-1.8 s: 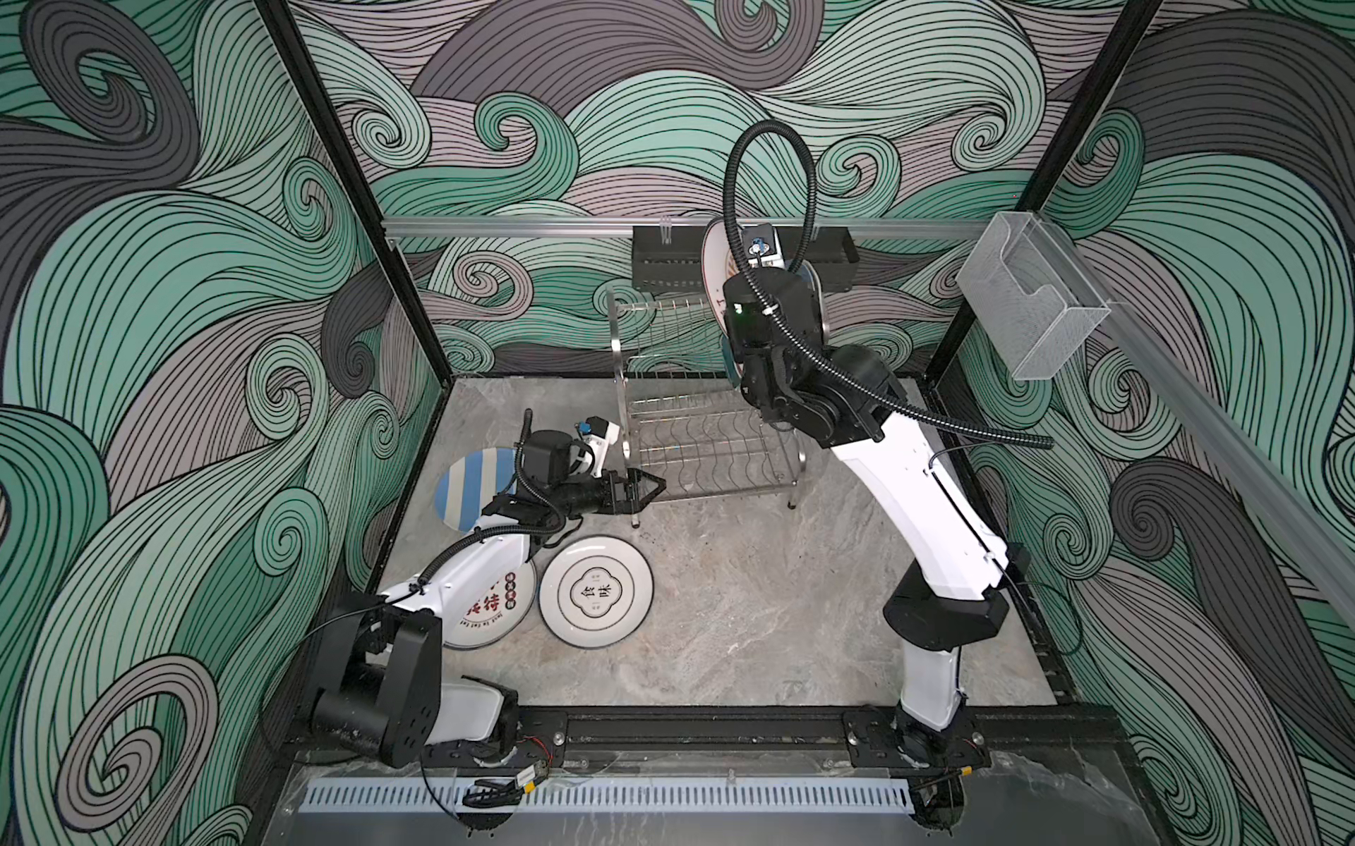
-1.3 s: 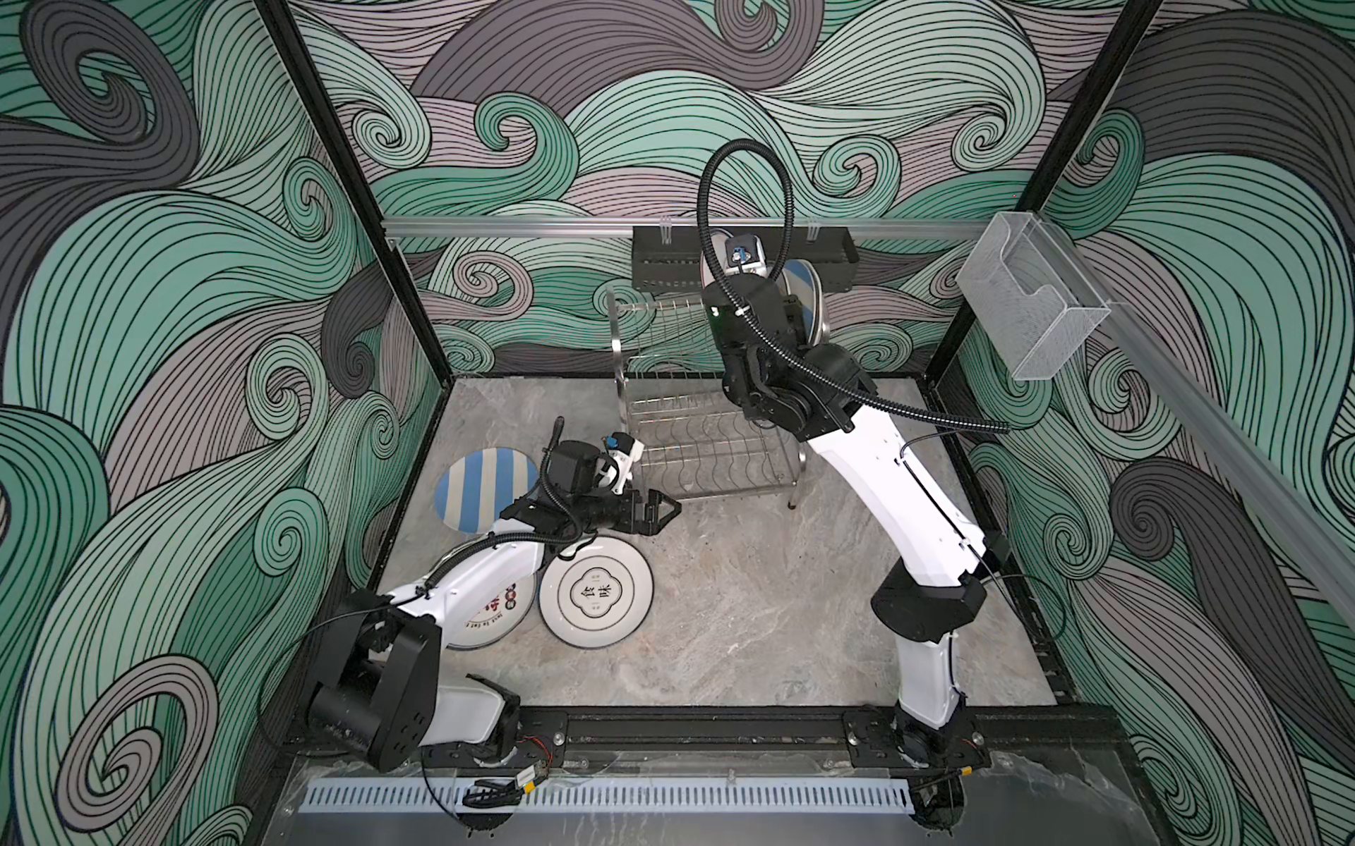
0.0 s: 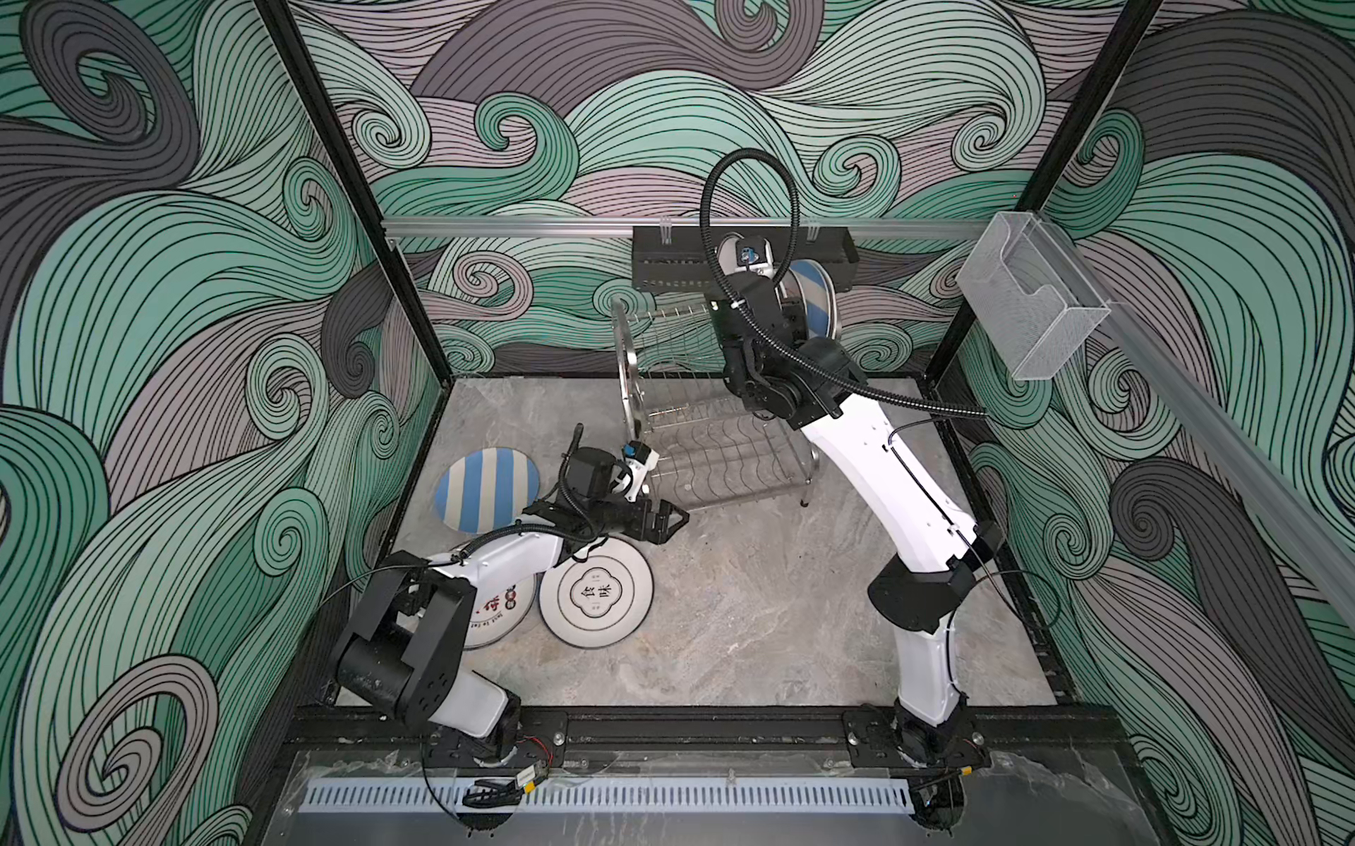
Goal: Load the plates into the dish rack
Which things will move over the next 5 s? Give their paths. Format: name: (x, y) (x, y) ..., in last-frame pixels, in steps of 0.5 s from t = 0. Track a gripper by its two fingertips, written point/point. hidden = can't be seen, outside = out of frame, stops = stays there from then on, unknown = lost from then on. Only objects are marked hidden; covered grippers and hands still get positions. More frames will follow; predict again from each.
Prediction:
white plate with orange sunburst: (745, 307) (739, 322) (745, 328) stops
robot's left gripper: (653, 503)/(688, 517) (655, 500)/(690, 517) (653, 501)/(689, 518) (650, 501)/(687, 518) (643, 504)/(681, 519) (615, 505)/(658, 511) (562, 510)/(610, 503) (544, 557)/(592, 542) (542, 562)/(589, 544) (544, 570)/(590, 552) (555, 581)/(599, 563)
robot's right gripper: (775, 303)/(779, 303) (767, 321)/(770, 320) (774, 327)/(777, 327) (772, 331)/(780, 330) (770, 326)/(795, 322) (779, 338)/(831, 327) (740, 501)/(778, 479) (712, 562)/(742, 558) (664, 590)/(692, 585) (644, 591)/(670, 590) (642, 591)/(668, 592)

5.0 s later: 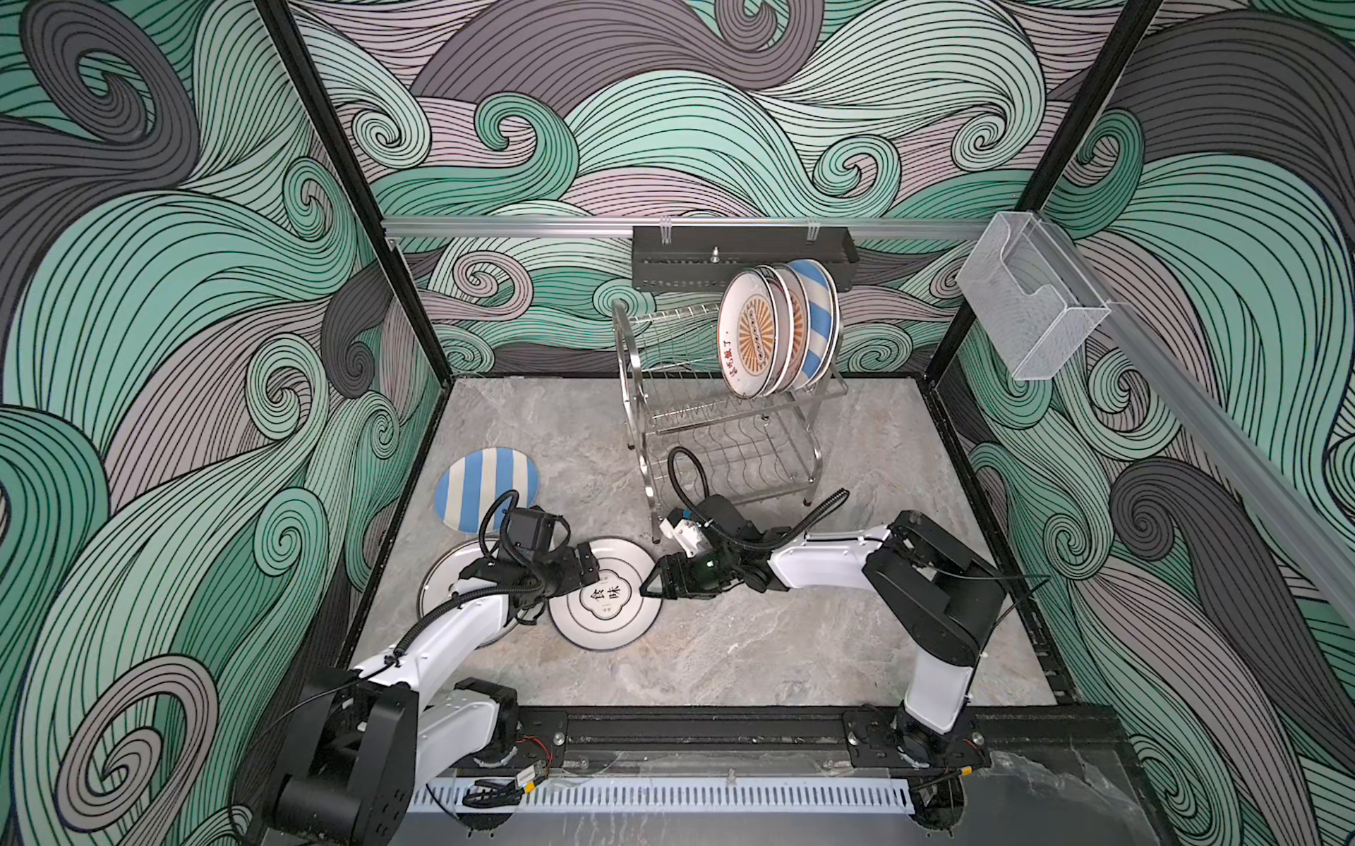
white plate with black characters: (606, 592) (618, 592) (625, 592) (633, 594) (640, 586) (681, 576) (727, 546) (748, 431) (745, 340) (720, 300) (725, 300)
robot's left gripper: (553, 579)/(598, 561) (569, 585)/(610, 568) (575, 585)/(616, 570) (584, 592)/(627, 582) (590, 582)/(633, 574) (585, 558)/(631, 553) (583, 529)/(627, 522) (594, 540)/(636, 533) stops
robot's right gripper: (642, 592)/(667, 592) (651, 590)/(672, 592) (660, 593)/(674, 595) (671, 592)/(678, 594) (681, 584)/(683, 584) (724, 576)/(726, 576) (783, 547)/(785, 547) (804, 437)/(807, 436) (799, 332)/(802, 332) (768, 308)/(772, 307) (772, 312)/(776, 312)

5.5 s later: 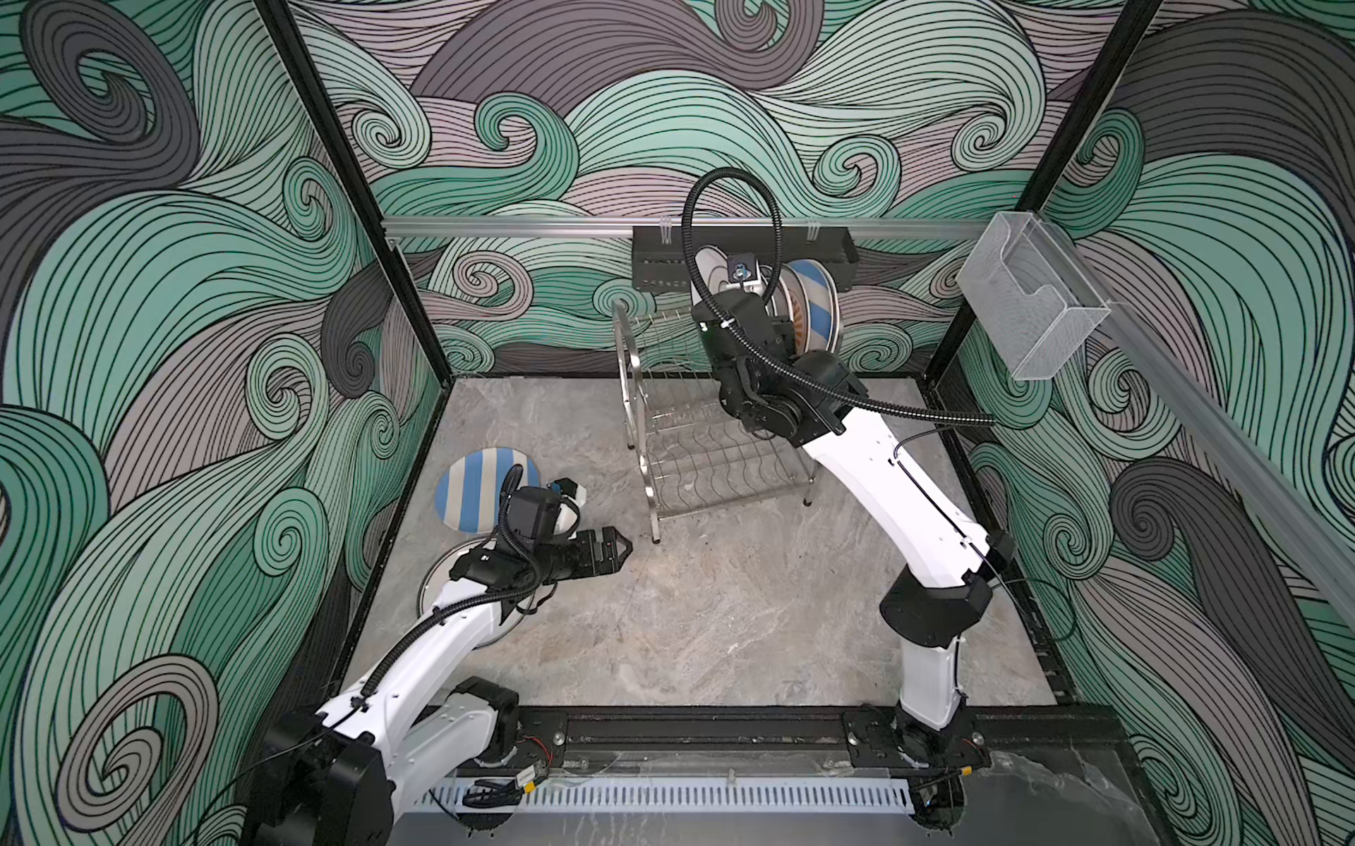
white plate with red characters: (476, 592) (476, 592) (476, 592) (476, 592) (476, 592) (476, 592) (476, 592) (479, 592) (490, 593) (502, 594) (532, 594)
robot's left gripper: (589, 551)/(631, 544) (588, 551)/(631, 544) (588, 550)/(631, 544) (588, 549)/(630, 544) (588, 549)/(630, 543) (578, 547)/(622, 540) (533, 539)/(584, 525) (510, 577)/(558, 551) (524, 585)/(568, 559) (551, 581)/(592, 555) (575, 587)/(616, 565)
robot's right gripper: (757, 321)/(760, 321) (766, 323)/(769, 322) (758, 328)/(762, 328) (759, 331)/(762, 331) (750, 335)/(762, 334) (732, 338)/(771, 332) (741, 458)/(779, 434) (742, 564)/(769, 536) (730, 571)/(756, 542) (725, 573)/(753, 546) (724, 574)/(751, 554)

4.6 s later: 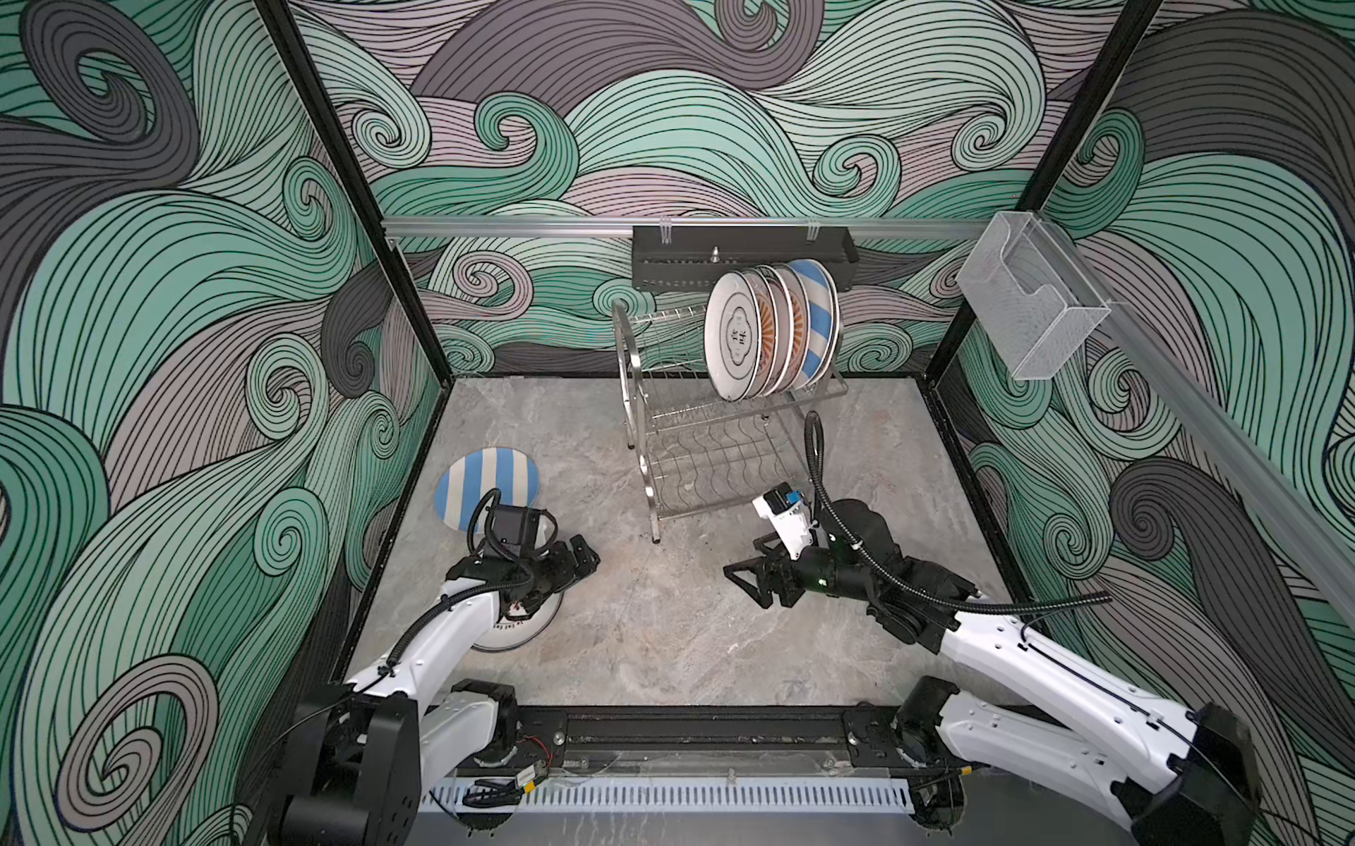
white plate with red characters: (504, 594) (533, 594) (556, 593) (591, 590) (595, 590) (595, 590) (608, 592) (620, 596) (632, 598) (642, 595) (683, 552)
robot's left gripper: (559, 581)/(598, 556) (576, 586)/(616, 564) (598, 585)/(639, 570) (632, 591)/(673, 584) (529, 545)/(577, 527) (538, 556)/(583, 538) (559, 571)/(599, 552) (574, 582)/(611, 562) (587, 587)/(626, 572) (586, 573)/(626, 559) (574, 531)/(617, 518)
robot's right gripper: (725, 571)/(753, 546) (723, 573)/(750, 554) (713, 585)/(738, 573) (702, 593)/(728, 588) (683, 578)/(709, 580) (657, 580)/(682, 583) (648, 587)/(669, 589) (655, 590)/(669, 592) (660, 591)/(667, 592) (673, 588)/(675, 589) (703, 562)/(705, 562)

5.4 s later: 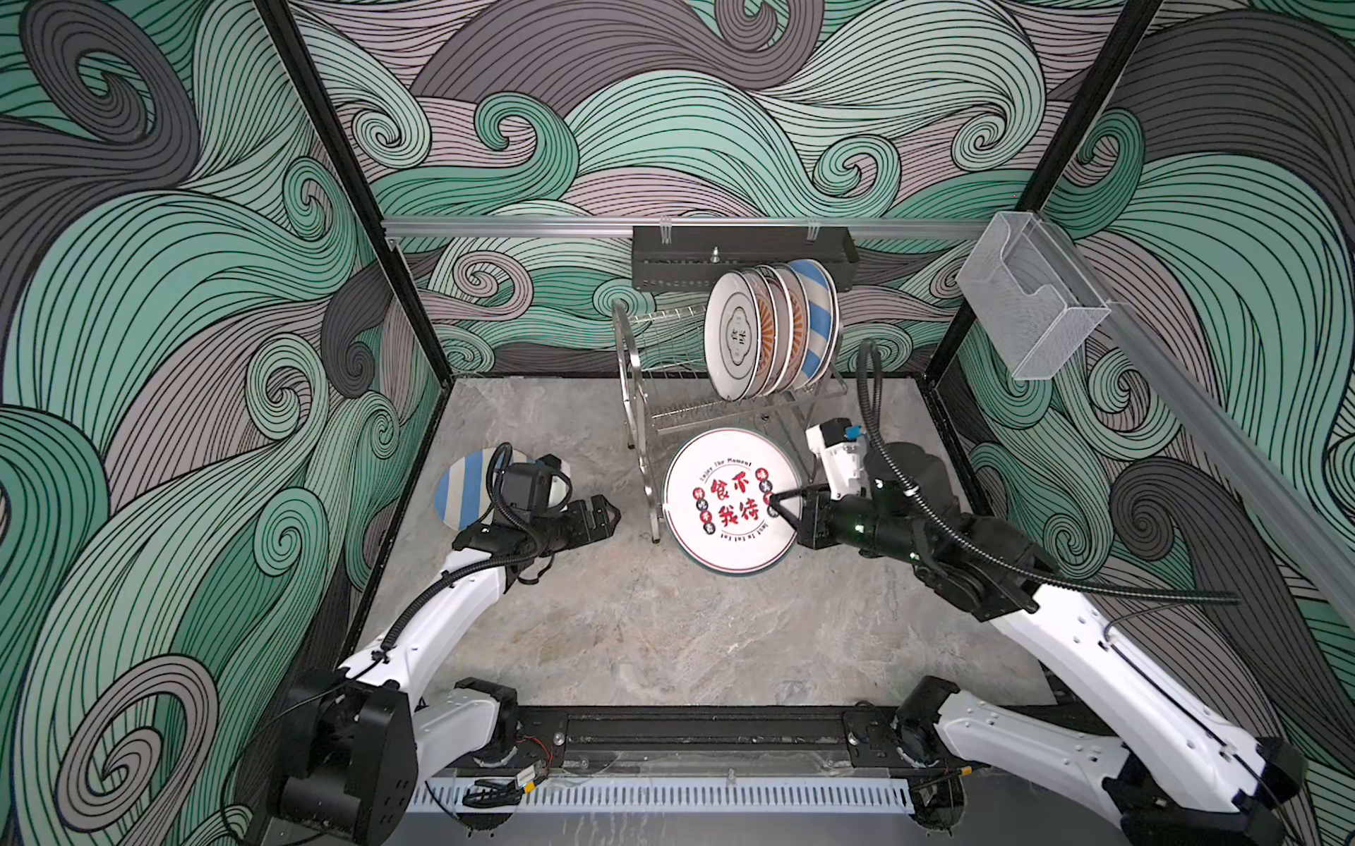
white plate with red characters: (733, 499) (727, 436) (721, 372) (716, 309) (711, 315) (711, 328) (711, 330) (720, 337) stops
robot's left gripper: (577, 525)/(619, 513) (592, 528)/(631, 516) (596, 529)/(634, 518) (596, 533)/(633, 522) (595, 532)/(633, 522) (594, 533)/(632, 522) (593, 534)/(632, 523) (593, 534)/(632, 523) (592, 534)/(631, 523) (579, 533)/(621, 521) (544, 484)/(593, 473)
robot's right gripper: (772, 499)/(775, 499) (770, 370)/(774, 369) (749, 315)/(754, 314) (739, 316)/(744, 316) (737, 321)/(742, 320) (734, 330)/(739, 329) (734, 332)/(739, 332) (729, 337)/(746, 336) (717, 337)/(749, 334) (742, 323)/(800, 316) (772, 486)/(813, 454)

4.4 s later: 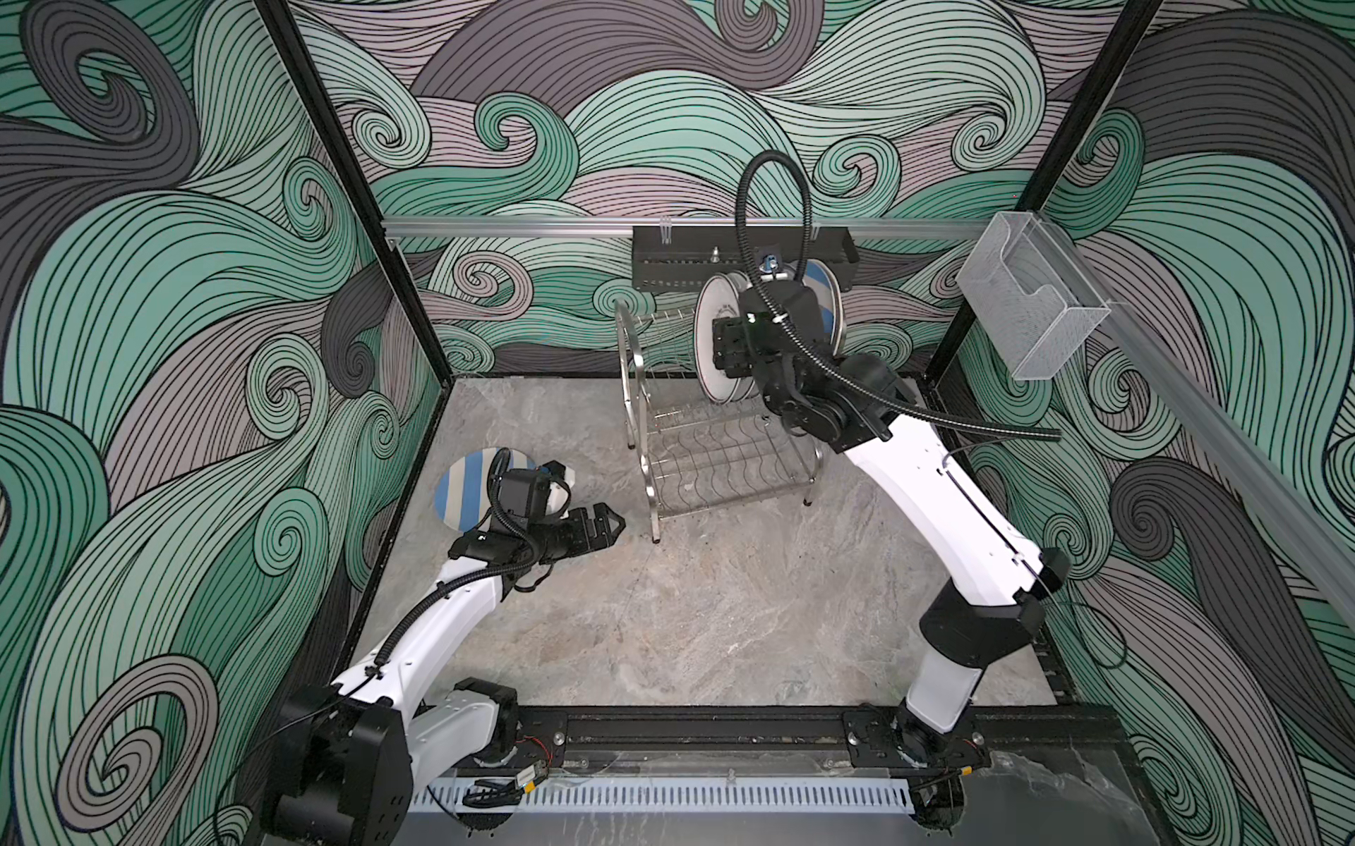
blue and white striped plate: (487, 489) (487, 489) (487, 489) (482, 490) (478, 493) (497, 505) (528, 523) (559, 540) stops
robot's left gripper: (583, 533)/(623, 521) (553, 498)/(600, 487) (509, 478)/(556, 461) (514, 494)/(556, 475) (522, 499)/(563, 480) (539, 516)/(577, 494) (562, 551)/(600, 529) (570, 591)/(609, 566) (559, 510)/(602, 490) (553, 442)/(595, 428) (556, 462)/(596, 449)
robot's right gripper: (728, 321)/(783, 315) (771, 448)/(817, 419) (756, 580)/(785, 547) (743, 581)/(770, 549) (736, 578)/(763, 547) (742, 575)/(772, 543) (738, 575)/(769, 545) (735, 577)/(766, 548) (731, 580)/(760, 551) (729, 586)/(756, 556) (722, 593)/(749, 564)

